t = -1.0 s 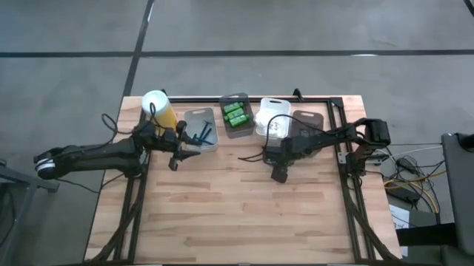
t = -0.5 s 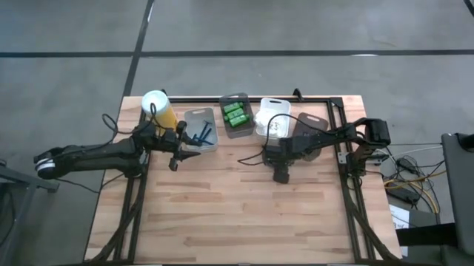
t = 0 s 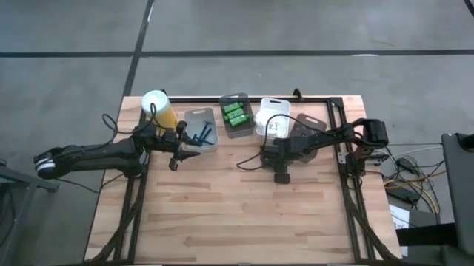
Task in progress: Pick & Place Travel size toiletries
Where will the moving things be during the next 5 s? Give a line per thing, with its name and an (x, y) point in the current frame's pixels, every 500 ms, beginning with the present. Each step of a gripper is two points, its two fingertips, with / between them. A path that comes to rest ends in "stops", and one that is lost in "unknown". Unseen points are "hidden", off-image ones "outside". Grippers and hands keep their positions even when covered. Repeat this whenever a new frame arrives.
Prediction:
robot's right gripper: (275, 169)/(275, 164) (275, 166)/(275, 161) (275, 160)/(276, 155) (282, 147)/(283, 143) (295, 143)/(298, 141) (301, 142)/(305, 142) (299, 143)/(305, 144) (296, 144)/(306, 145) (285, 145)/(292, 139) (277, 157)/(274, 138) (292, 160)/(290, 139)

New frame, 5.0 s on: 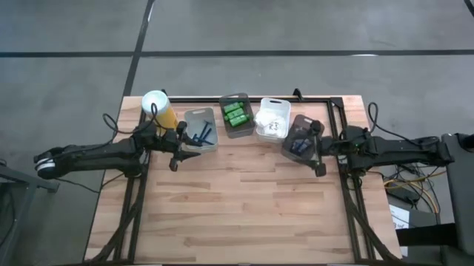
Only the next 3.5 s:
robot's right gripper: (292, 160)/(290, 139) (296, 162)/(294, 146) (299, 160)/(297, 146) (305, 157)/(303, 145) (308, 155)/(305, 143) stops

